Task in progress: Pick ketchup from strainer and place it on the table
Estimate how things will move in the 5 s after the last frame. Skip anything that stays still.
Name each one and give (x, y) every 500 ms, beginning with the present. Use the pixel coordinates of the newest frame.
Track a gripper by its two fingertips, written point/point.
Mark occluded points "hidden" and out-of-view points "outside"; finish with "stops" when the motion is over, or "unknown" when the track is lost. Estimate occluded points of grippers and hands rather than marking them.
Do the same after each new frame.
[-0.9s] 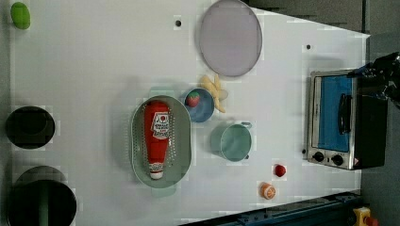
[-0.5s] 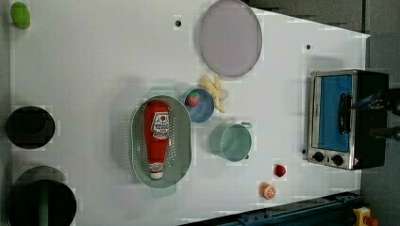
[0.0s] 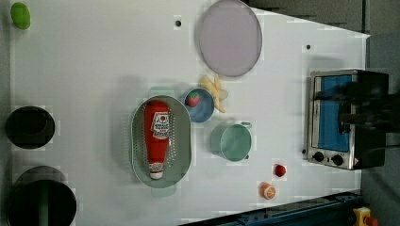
red ketchup bottle: (157, 136) (157, 136) (157, 136) (157, 136) (157, 136) (164, 135) (172, 134) (200, 116) (248, 75) (305, 63) (298, 75)
black robot gripper: (316, 96)/(341, 118) (228, 128)/(253, 140) (147, 157)/(172, 159) (146, 149)/(169, 150) (145, 142)/(167, 142) (149, 138)/(172, 139) (155, 136)/(179, 137) (178, 115)/(206, 121) (226, 76)/(255, 84) (287, 63)/(310, 70) (281, 74)/(303, 80)

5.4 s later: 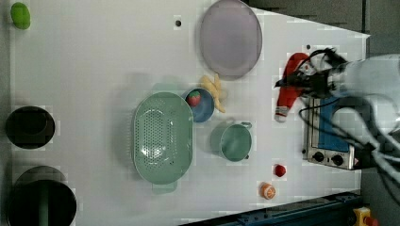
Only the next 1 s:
red ketchup bottle: (291, 84) (270, 107) (261, 116)
black robot gripper: (276, 84)/(296, 89) (256, 106)/(275, 111) (261, 102)/(280, 112)

